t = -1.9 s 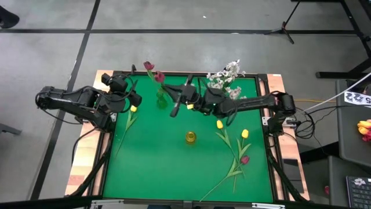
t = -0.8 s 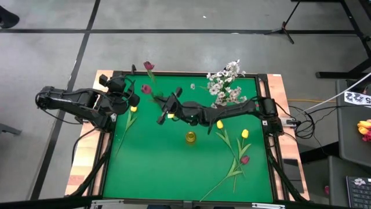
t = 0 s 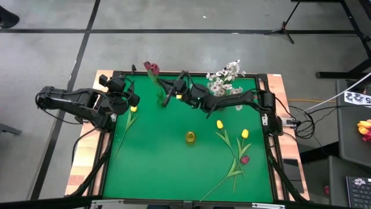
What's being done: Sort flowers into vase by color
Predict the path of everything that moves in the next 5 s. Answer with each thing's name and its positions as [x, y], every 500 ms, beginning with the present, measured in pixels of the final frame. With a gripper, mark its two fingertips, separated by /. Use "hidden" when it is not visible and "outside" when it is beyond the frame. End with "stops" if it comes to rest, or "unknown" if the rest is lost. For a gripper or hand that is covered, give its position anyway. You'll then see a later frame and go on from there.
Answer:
purple tulip: [159, 81] [159, 76] [159, 75] [158, 74] [157, 73] [156, 75] [156, 77] [157, 78] [157, 79] [161, 77] [162, 76]
robot's right gripper: [158, 77]/[158, 77] [159, 72]/[159, 72] [157, 72]/[157, 72] [156, 72]/[156, 72] [157, 71]/[157, 71] [157, 73]/[157, 73] [158, 75]/[158, 75] [157, 77]/[158, 75] [156, 79]/[160, 75] [158, 77]/[162, 72] [162, 85]/[166, 78]

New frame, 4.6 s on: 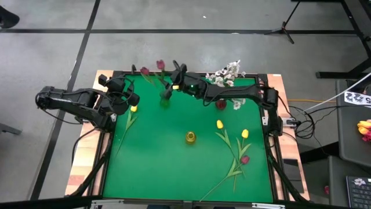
purple tulip: [231, 173] [231, 173] [231, 173] [231, 173] [231, 173] [231, 173] [231, 173] [231, 173] [231, 172] [231, 168] [230, 148]
robot's right gripper: [159, 78]/[163, 72] [166, 90]/[169, 83] [219, 129]/[222, 123] [232, 163]/[236, 156] [237, 174]/[237, 166] [231, 177]/[229, 169] [229, 175]/[227, 168] [229, 177]/[227, 169] [231, 177]/[229, 170] [232, 171]/[232, 170] [231, 155]/[231, 155]

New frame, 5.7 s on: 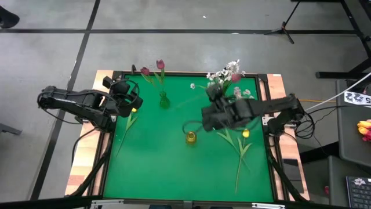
purple tulip: [214, 88] [204, 77] [191, 76] [182, 70] [179, 67] [177, 65] [176, 63] [176, 62] [176, 63] [174, 66] [173, 70]
robot's right gripper: [211, 90]/[211, 90] [199, 76]/[199, 76] [189, 78]/[189, 78] [181, 72]/[181, 72] [175, 73]/[175, 73] [176, 68]/[176, 68] [172, 70]/[172, 70] [174, 66]/[174, 66] [174, 69]/[173, 69] [171, 74]/[170, 74] [171, 76]/[169, 76]

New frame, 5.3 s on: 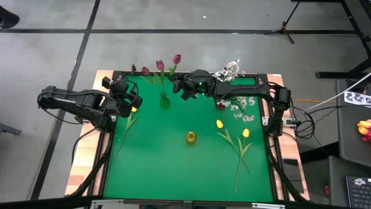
purple tulip: [172, 72] [174, 71] [175, 70] [175, 69] [175, 70] [174, 73] [171, 74] [170, 75] [169, 79] [169, 84] [172, 81]
robot's right gripper: [171, 76]/[168, 77] [172, 77]/[167, 78] [172, 80]/[167, 81] [175, 71]/[169, 73] [174, 71]/[172, 71] [172, 77]/[172, 77] [168, 79]/[167, 79] [169, 77]/[166, 77] [171, 78]/[165, 77] [169, 86]/[163, 85] [177, 87]/[171, 84]

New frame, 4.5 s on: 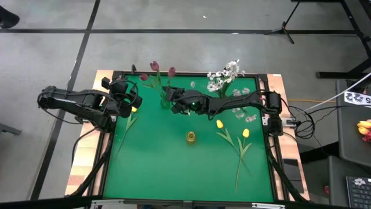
robot's left gripper: [128, 78]/[136, 83] [127, 78]/[136, 83] [127, 79]/[135, 83] [126, 79]/[135, 83] [128, 81]/[136, 86] [129, 83]/[137, 88] [133, 84]/[141, 89] [142, 93]/[148, 100] [142, 100]/[146, 108] stops
robot's right gripper: [169, 86]/[163, 85] [177, 87]/[171, 84] [175, 102]/[171, 97] [205, 125]/[208, 113] [229, 148]/[236, 140] [233, 158]/[240, 150] [227, 151]/[235, 146] [233, 155]/[242, 151] [229, 143]/[237, 137] [227, 143]/[235, 137] [228, 141]/[232, 137]

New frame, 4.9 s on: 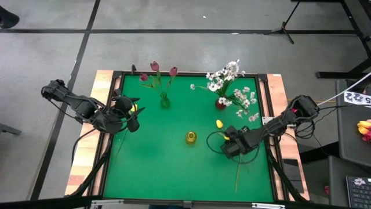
yellow tulip: [229, 140] [225, 139] [213, 132] [196, 128] [202, 126] [207, 124] [204, 122] [201, 120] [195, 119] [190, 118] [193, 116]
robot's right gripper: [228, 141]/[233, 136] [225, 139]/[226, 138] [208, 128]/[208, 128] [194, 126]/[194, 126] [196, 129]/[196, 129] [200, 124]/[200, 123] [195, 122]/[195, 122] [196, 122]/[196, 122] [189, 122]/[189, 122] [187, 125]/[188, 122] [186, 129]/[188, 120]

